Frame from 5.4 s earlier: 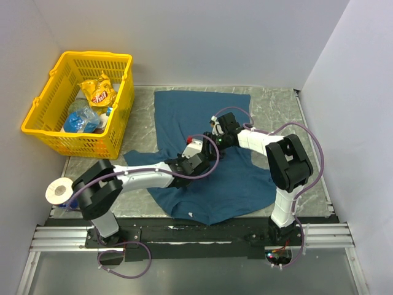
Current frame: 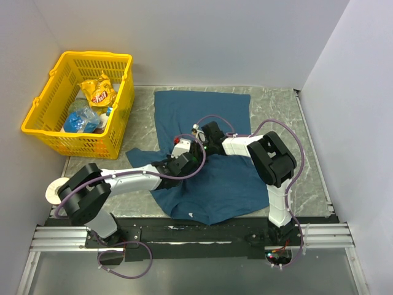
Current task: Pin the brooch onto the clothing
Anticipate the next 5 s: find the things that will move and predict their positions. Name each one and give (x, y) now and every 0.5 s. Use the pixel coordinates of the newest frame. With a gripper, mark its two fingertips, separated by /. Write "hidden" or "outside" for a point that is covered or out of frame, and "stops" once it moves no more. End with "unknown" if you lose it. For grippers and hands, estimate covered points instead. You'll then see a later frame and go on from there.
robot's left gripper: (176, 168)/(176, 168) (179, 167)/(180, 167) (183, 167)/(183, 167) (187, 164)/(187, 164) (175, 162)/(175, 162) (166, 163)/(166, 163) (169, 165)/(169, 165) (171, 167)/(171, 167) (174, 165)/(174, 165) stops
robot's right gripper: (184, 168)/(186, 168) (183, 167)/(185, 168) (183, 168)/(185, 168) (183, 168)/(185, 168) (183, 163)/(192, 163) (181, 172)/(188, 171) (178, 175)/(182, 174) (181, 174)/(181, 174) (182, 174)/(190, 173) (184, 159)/(189, 160) (182, 159)/(186, 160)

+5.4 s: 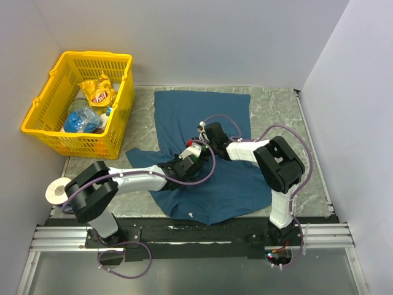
robot's left gripper: (176, 167)/(176, 167) (178, 169)/(178, 169) (179, 167)/(179, 167) (177, 169)/(177, 169) (178, 170)/(178, 170) (181, 169)/(181, 169) (184, 167)/(184, 167) stops
robot's right gripper: (183, 162)/(186, 163) (182, 162)/(182, 162) (180, 162)/(180, 162) (178, 164)/(178, 164) (177, 164)/(177, 164) (176, 164)/(176, 164) (176, 160)/(180, 162) (182, 151)/(188, 155) (187, 150)/(194, 152) (192, 162)/(199, 162) (187, 173)/(191, 172)

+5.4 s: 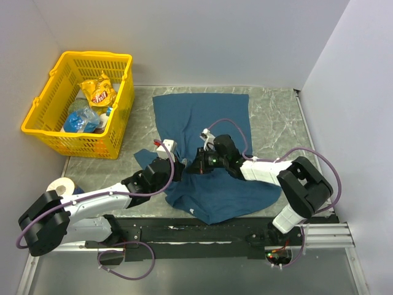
robot's right gripper: (187, 171)/(187, 171) (182, 173)/(182, 173) (181, 176)/(181, 176) (179, 180)/(180, 179) (180, 175)/(190, 166) (194, 158)/(203, 154) (189, 161)/(193, 158) (189, 162)/(191, 161) (185, 161)/(185, 161) (183, 163)/(183, 163) (183, 165)/(183, 165)

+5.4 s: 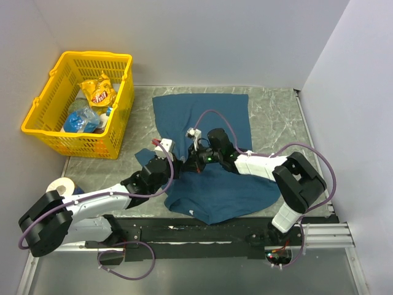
robot's right gripper: (181, 169)/(181, 169) (179, 174)/(181, 171) (185, 169)/(193, 155) (195, 165)/(202, 154) (191, 165)/(196, 159) (186, 161)/(188, 157) (183, 158)/(186, 154) (182, 158)/(186, 152) (184, 164)/(187, 155) (182, 163)/(184, 154) (180, 163)/(180, 156)

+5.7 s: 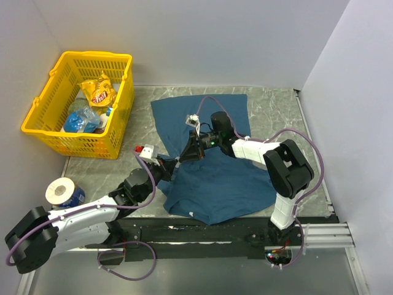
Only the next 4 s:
robot's left gripper: (176, 159)/(176, 159) (169, 159)/(181, 162) (160, 153)/(177, 157) (166, 152)/(176, 160) (174, 159)/(178, 164) (174, 156)/(178, 161) (177, 159)/(178, 161) stops
robot's right gripper: (178, 160)/(178, 159) (179, 158)/(179, 158) (181, 160)/(181, 160) (182, 161)/(182, 161) (181, 160)/(181, 160) (181, 160)/(181, 160) (181, 160)/(181, 160) (181, 158)/(181, 158) (183, 153)/(186, 141)

